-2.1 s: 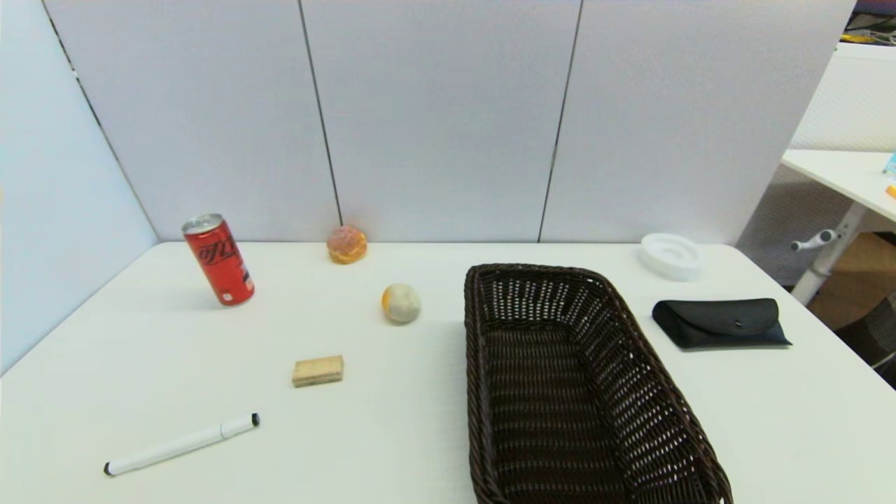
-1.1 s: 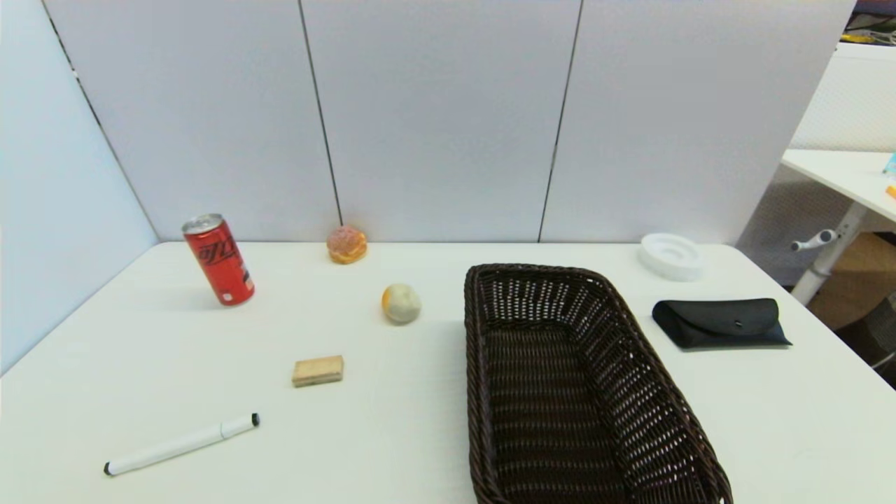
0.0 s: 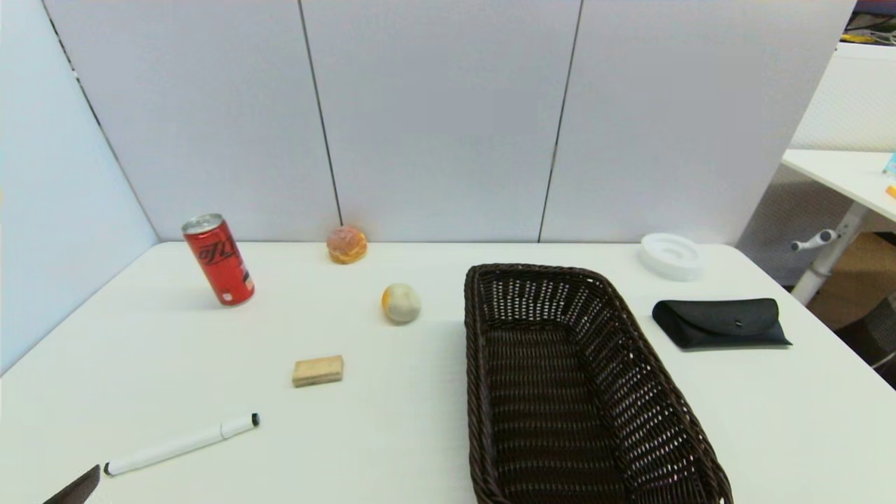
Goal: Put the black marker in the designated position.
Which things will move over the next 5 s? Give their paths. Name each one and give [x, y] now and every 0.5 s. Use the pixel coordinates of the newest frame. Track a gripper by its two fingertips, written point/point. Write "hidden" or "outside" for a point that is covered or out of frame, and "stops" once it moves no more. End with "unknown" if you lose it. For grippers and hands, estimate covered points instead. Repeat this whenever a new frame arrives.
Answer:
white marker with black ends: [182, 444] [182, 444] [182, 444] [182, 444] [182, 444] [182, 444] [182, 444] [182, 444] [183, 449] [182, 447] [190, 373]
black robot gripper: [0, 437]/[99, 465] [137, 379]/[202, 431] [164, 382]/[208, 444] [183, 386]/[208, 458] [193, 382]/[209, 460] [193, 393]/[202, 474] [194, 413]/[200, 493] [195, 413]/[201, 492] [196, 425]/[201, 476] [195, 432]/[199, 450] [205, 356]/[212, 374]

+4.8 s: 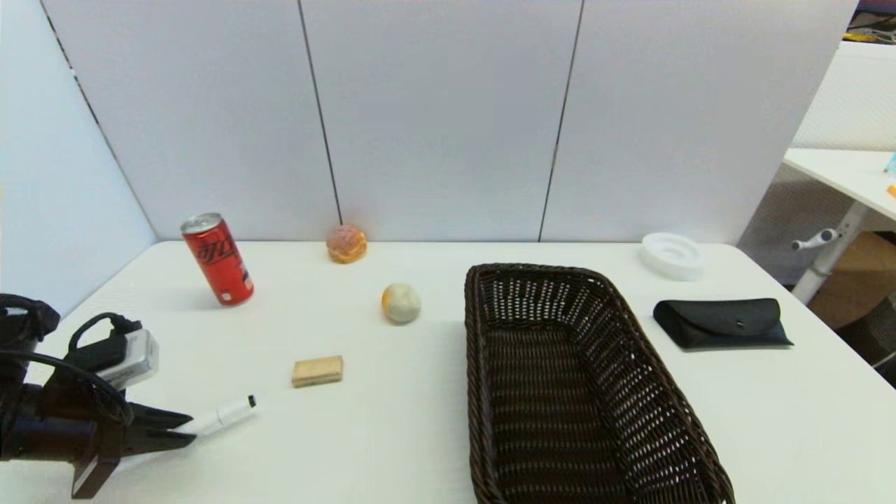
white marker with black ends: [179, 434] [207, 282] [343, 232] [487, 190] [610, 194] [680, 235] [701, 271] [703, 293] [703, 307] [700, 312] [697, 317]
black robot gripper: [193, 417]/[197, 437] [223, 264]/[233, 281] [351, 215]/[364, 228] [486, 175]/[503, 182] [606, 185]/[625, 189] [675, 230]/[694, 235] [694, 267]/[713, 272] [695, 289]/[715, 295] [694, 302]/[714, 308] [691, 308]/[711, 313] [689, 313]/[708, 318]

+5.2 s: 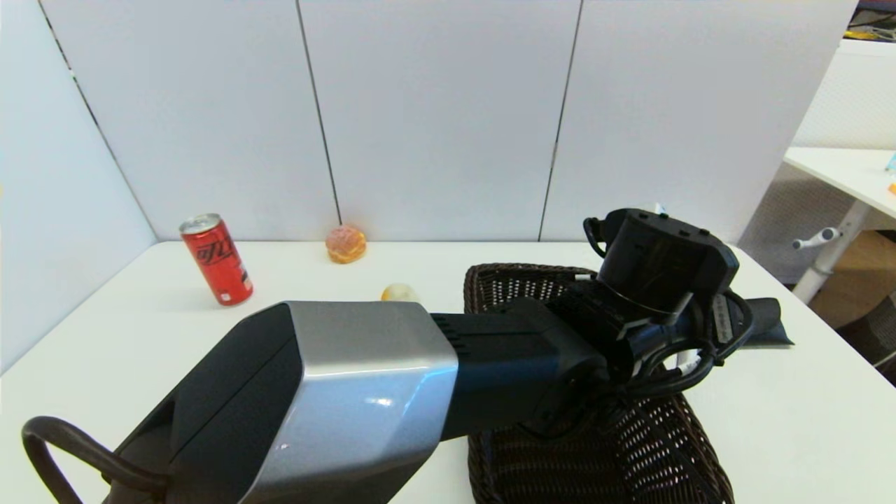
white marker with black ends: [696, 319] [695, 323] [693, 321] [692, 322] [676, 374] stops
black robot gripper: [687, 315]/[707, 321] [686, 318]/[706, 324] [685, 317]/[704, 322] [669, 305]/[718, 325] [630, 238]/[703, 266] [446, 162]/[532, 182] [154, 203]/[246, 242] [10, 367]/[76, 395] [0, 445]/[58, 476] [0, 459]/[70, 488] outside

